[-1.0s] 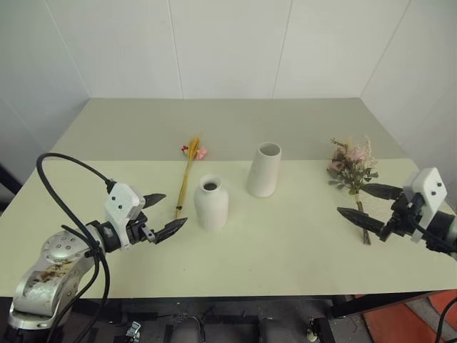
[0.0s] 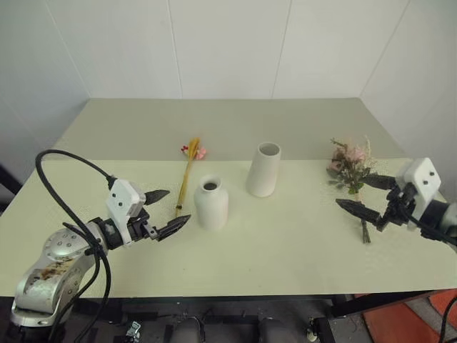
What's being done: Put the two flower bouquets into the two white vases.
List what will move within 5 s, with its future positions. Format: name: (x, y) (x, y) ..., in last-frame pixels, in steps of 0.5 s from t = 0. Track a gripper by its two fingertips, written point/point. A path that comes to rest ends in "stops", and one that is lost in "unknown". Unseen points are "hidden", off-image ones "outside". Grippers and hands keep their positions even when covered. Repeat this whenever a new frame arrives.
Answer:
pink rose bouquet: (355, 179) (355, 179) (355, 179) (354, 139) (352, 74) (327, 35) (293, 44) (256, 96) (258, 98) stops
left gripper: (170, 191)/(191, 215) (180, 159)/(197, 186) (186, 153)/(203, 179) (186, 154)/(202, 180) (185, 155)/(201, 180) (185, 155)/(201, 179) (184, 154)/(200, 179) (184, 154)/(200, 179) (166, 144)/(188, 160) (166, 152)/(188, 160) (171, 172)/(191, 180)
right gripper: (359, 179)/(336, 200) (365, 172)/(349, 198) (363, 184)/(347, 199) (355, 157)/(341, 163) (340, 98)/(332, 103) (308, 61)/(304, 63) (275, 82)/(271, 84) (273, 119)/(252, 117) (314, 117)/(288, 134) (312, 133)/(294, 156) (307, 150)/(296, 180)

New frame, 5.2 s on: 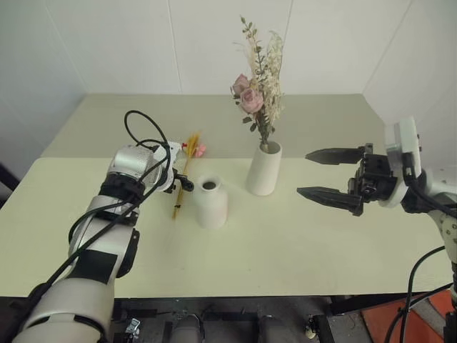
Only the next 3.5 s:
yellow wheat bouquet: (186, 170) (182, 158) (177, 143) (192, 99) (221, 76) (221, 104) (220, 131) (223, 137)
left gripper: (174, 180)/(192, 188) (173, 169)/(185, 174) (170, 157)/(175, 159) (184, 127)/(188, 129) (212, 116)/(215, 119) (215, 128)/(221, 133) (189, 146)/(199, 160) (152, 169)/(164, 193)
right gripper: (305, 157)/(296, 189) (307, 163)/(299, 196) (308, 169)/(300, 201) (312, 174)/(304, 206) (317, 177)/(307, 208) (320, 180)/(309, 210) (322, 182)/(311, 212) (327, 185)/(316, 214)

